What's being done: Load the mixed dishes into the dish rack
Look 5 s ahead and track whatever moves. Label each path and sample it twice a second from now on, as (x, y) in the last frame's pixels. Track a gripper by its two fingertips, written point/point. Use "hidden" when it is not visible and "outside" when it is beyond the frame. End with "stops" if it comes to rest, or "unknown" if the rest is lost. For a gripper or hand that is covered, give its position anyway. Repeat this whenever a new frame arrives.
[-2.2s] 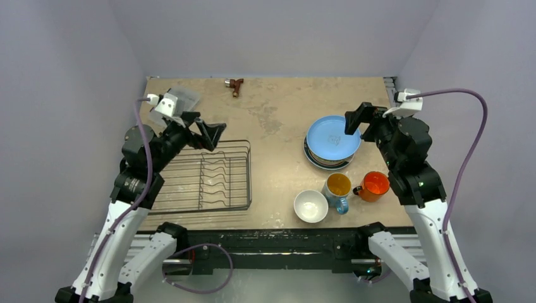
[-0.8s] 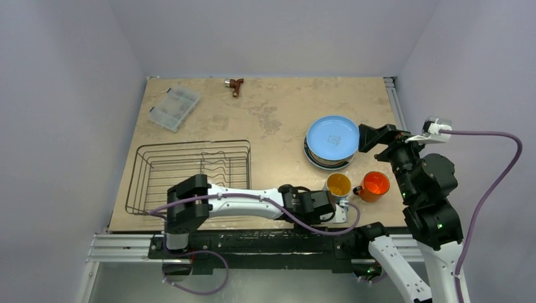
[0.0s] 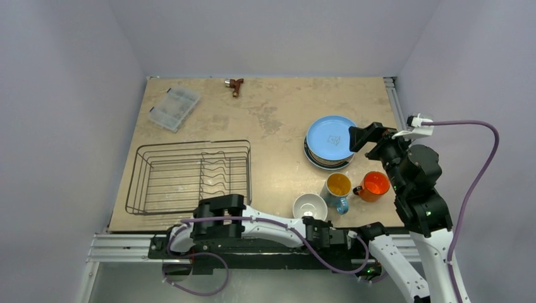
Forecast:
beige bowl with white interior: (310, 208) (278, 159) (252, 112) (248, 104) (226, 132) (216, 156) (213, 161) (209, 162) (204, 162) (197, 161) (178, 156)
robot's left gripper: (306, 220)/(306, 223) (293, 175)/(294, 177) (259, 118)/(260, 119) (253, 105)/(252, 105) (224, 122)/(224, 121) (219, 151)/(219, 149) (215, 154)/(215, 152) (212, 154)/(212, 153) (205, 155)/(205, 154) (189, 166)/(196, 148) (113, 183)/(136, 159)
robot's right gripper: (351, 126)/(378, 130) (346, 127)/(373, 130) (293, 147)/(311, 145) (266, 148)/(281, 142) (239, 152)/(259, 136) (217, 176)/(236, 151) (202, 171)/(222, 150) (199, 176)/(217, 156) (195, 176)/(208, 160) (190, 172)/(204, 160) (174, 167)/(189, 155)

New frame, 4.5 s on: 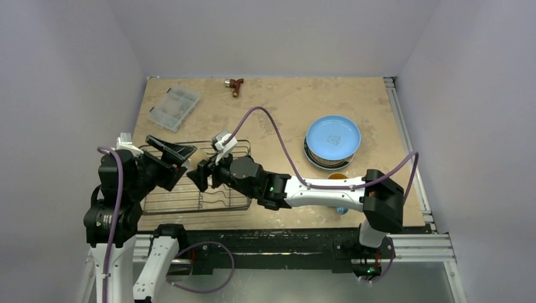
beige bowl with white interior: (197, 161) (176, 156) (174, 158) (174, 160) hidden hidden (185, 184) (185, 184) (185, 184) (179, 176) (172, 169)
robot's left gripper: (186, 167)/(194, 147) (110, 184)/(134, 160) (107, 185)/(138, 166) (111, 184)/(141, 166) (113, 183)/(143, 166) (114, 183)/(145, 167) (127, 178)/(157, 166) (164, 185)/(189, 174) (178, 183)/(191, 176) (181, 186)/(192, 177) (171, 178)/(177, 171)
robot's right gripper: (189, 171)/(204, 160) (173, 166)/(188, 155) (175, 167)/(186, 154) (180, 168)/(186, 154) (185, 171)/(188, 157) (185, 181)/(186, 159) (182, 183)/(192, 156) (233, 189)/(250, 170) (229, 179)/(245, 167) (229, 182)/(245, 172) (229, 184)/(243, 175)

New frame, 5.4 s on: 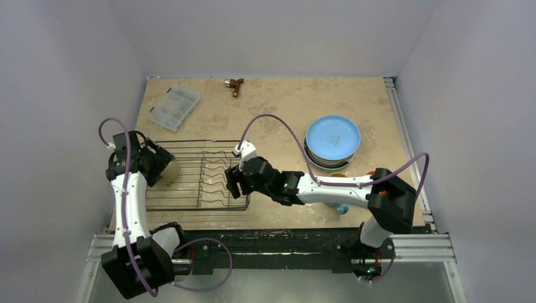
blue patterned mug with yellow interior: (337, 192) (337, 192) (337, 192) (335, 193) (322, 193) (299, 187) (279, 172) (268, 159) (256, 151) (231, 154) (165, 146)
robot's left gripper: (161, 175)/(173, 159) (200, 138)/(221, 134) (214, 132)/(233, 135) (215, 132)/(234, 137) (216, 134)/(235, 140) (225, 143)/(241, 149) (244, 173)/(249, 175) (246, 173)/(253, 170) (255, 167)/(259, 165) (233, 168)/(236, 166) (171, 168)/(175, 165)
robot's right gripper: (228, 185)/(242, 176) (269, 166)/(288, 161) (314, 176)/(331, 178) (321, 182)/(331, 184) (319, 181)/(321, 181) (299, 173)/(300, 174) (285, 160)/(285, 161) (274, 143)/(273, 145) (267, 138)/(266, 139) (257, 133)/(259, 150) (275, 145)/(294, 157)

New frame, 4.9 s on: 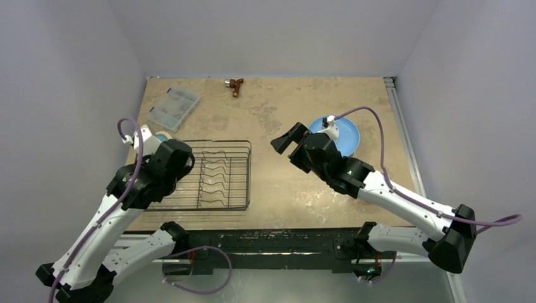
blue patterned mug with yellow interior: (165, 146) hidden hidden (158, 193) stops
robot's left gripper: (177, 165)/(181, 162) (163, 187)/(166, 183) (161, 191)/(162, 186) (161, 197)/(162, 193) (164, 195)/(165, 191) (158, 203)/(162, 189) (157, 201)/(167, 174) (171, 185)/(186, 162) (189, 155)/(211, 145) (212, 126)/(233, 132) (219, 136)/(239, 151)
robot's right gripper: (273, 141)/(291, 154) (274, 151)/(294, 162) (272, 154)/(293, 164) (270, 157)/(291, 166) (269, 157)/(291, 166) (269, 157)/(291, 166) (272, 157)/(295, 163) (252, 122)/(277, 129) (282, 145)/(308, 149) (349, 153)/(368, 171) (366, 164)/(379, 179)

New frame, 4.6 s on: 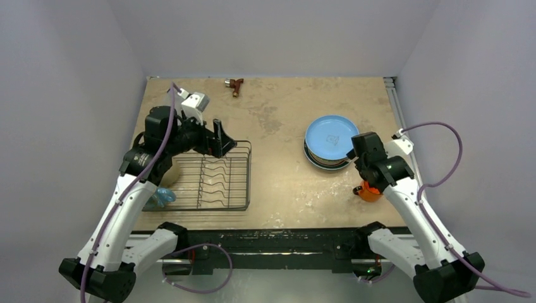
orange mug with black handle: (374, 186) (374, 186) (372, 185) (367, 176) (314, 162) (254, 156) (233, 154) (219, 157) (196, 161) (185, 166) (185, 174)
robot's left gripper: (215, 134)/(236, 142) (217, 135)/(239, 151) (214, 135)/(236, 150) (213, 138)/(235, 153) (234, 171)/(245, 173) (240, 176)/(236, 175) (238, 171)/(236, 170) (225, 172)/(225, 172) (191, 172)/(193, 172) (181, 177)/(184, 176) (185, 188)/(187, 187)
robot's right gripper: (358, 155)/(375, 174) (366, 165)/(375, 176) (364, 174)/(367, 179) (366, 169)/(367, 171) (315, 142)/(317, 142) (244, 149)/(244, 149) (226, 151)/(226, 151) (217, 153)/(222, 153) (260, 167)/(279, 170) (285, 163)/(305, 168) (287, 164)/(307, 169)

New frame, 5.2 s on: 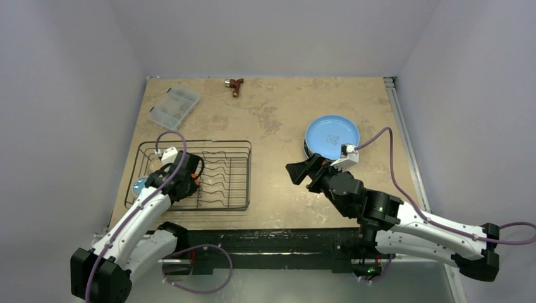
light blue plate: (333, 137) (333, 137) (333, 137) (333, 137) (333, 137) (333, 137) (331, 137) (330, 138) (303, 143) (277, 147) (262, 148)
robot's left gripper: (185, 190)/(188, 188) (175, 194)/(195, 182) (175, 160)/(201, 153) (211, 124)/(235, 127) (210, 127)/(234, 135) (212, 126)/(235, 136) (214, 127)/(236, 137) (216, 127)/(237, 137) (224, 129)/(244, 139) (231, 133)/(248, 142) (236, 139)/(242, 142)
robot's right gripper: (287, 165)/(307, 170) (285, 167)/(306, 172) (288, 165)/(314, 165) (340, 144)/(363, 155) (338, 144)/(356, 152) (348, 145)/(358, 149) (351, 146)/(355, 148) (359, 142)/(359, 143) (353, 135)/(354, 135) (305, 142)/(306, 142) (292, 142)/(293, 142)

